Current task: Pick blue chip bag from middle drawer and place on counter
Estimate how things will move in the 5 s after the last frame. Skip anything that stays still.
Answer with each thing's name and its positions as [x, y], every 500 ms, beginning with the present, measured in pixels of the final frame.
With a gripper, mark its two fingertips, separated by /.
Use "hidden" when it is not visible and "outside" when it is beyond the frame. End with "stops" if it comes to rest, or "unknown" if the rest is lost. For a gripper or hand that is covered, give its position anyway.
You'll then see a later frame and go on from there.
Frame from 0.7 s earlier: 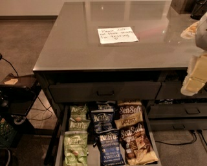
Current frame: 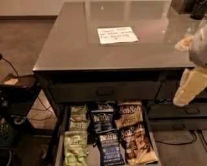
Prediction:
robot gripper: [176, 47]/[177, 104] [159, 69]/[158, 120] [147, 86]/[145, 132] [139, 98]/[137, 139] [136, 103]/[135, 143] [133, 108]/[133, 147] [127, 113]/[128, 150] [120, 116]/[122, 152] [115, 120]/[119, 154] [113, 120]/[118, 153] [114, 123]/[117, 152]

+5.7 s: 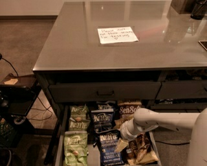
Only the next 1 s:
robot gripper: [115, 127]/[116, 151] [114, 133]/[115, 148] [113, 139]/[113, 144]

